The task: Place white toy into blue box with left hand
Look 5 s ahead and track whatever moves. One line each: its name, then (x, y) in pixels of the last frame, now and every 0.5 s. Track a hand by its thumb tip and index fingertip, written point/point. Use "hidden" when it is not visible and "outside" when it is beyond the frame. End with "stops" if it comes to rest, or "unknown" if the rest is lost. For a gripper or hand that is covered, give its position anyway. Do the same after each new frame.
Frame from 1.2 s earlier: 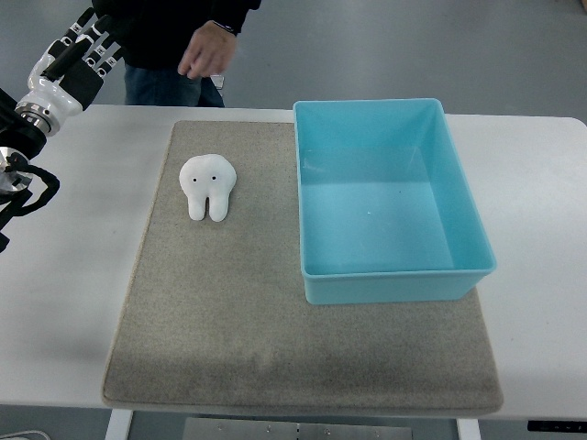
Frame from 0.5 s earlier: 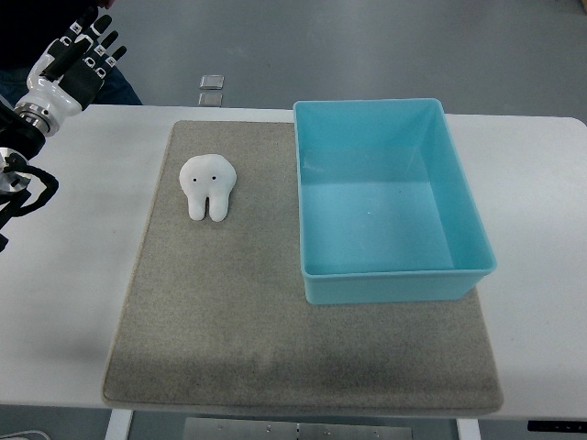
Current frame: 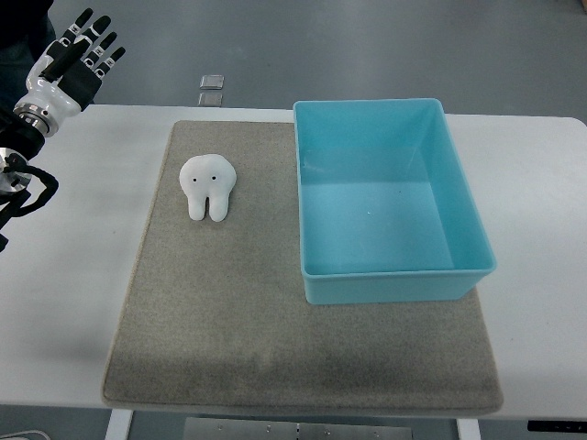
left robot hand: (108, 17)/(91, 9) (112, 15)/(94, 6) (137, 25)/(107, 0) (157, 62)/(139, 8) (165, 87)/(155, 22) (171, 134)/(184, 68) (178, 176)/(211, 111) (191, 187)/(225, 127) (204, 197)/(241, 143) (206, 199)/(241, 152) (208, 201)/(240, 161)
human hand: outside (14, 47)/(11, 55) (12, 64)/(4, 73) outside outside outside outside outside outside outside outside

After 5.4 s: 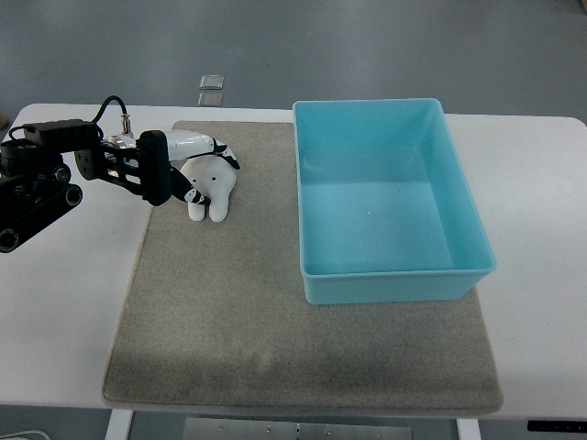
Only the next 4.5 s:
white tooth-shaped plush toy: (207, 185) (222, 140) (239, 97) (375, 153) (386, 210) (401, 197) (375, 201) stops
left robot hand: (210, 203)/(239, 168) (228, 151)/(249, 122) (249, 102)/(262, 79) (384, 160)/(405, 137) (385, 211)/(436, 170) (352, 167)/(391, 113) (286, 34)/(245, 0) (212, 27)/(168, 0) (136, 1)/(98, 1) (129, 33)/(100, 28)

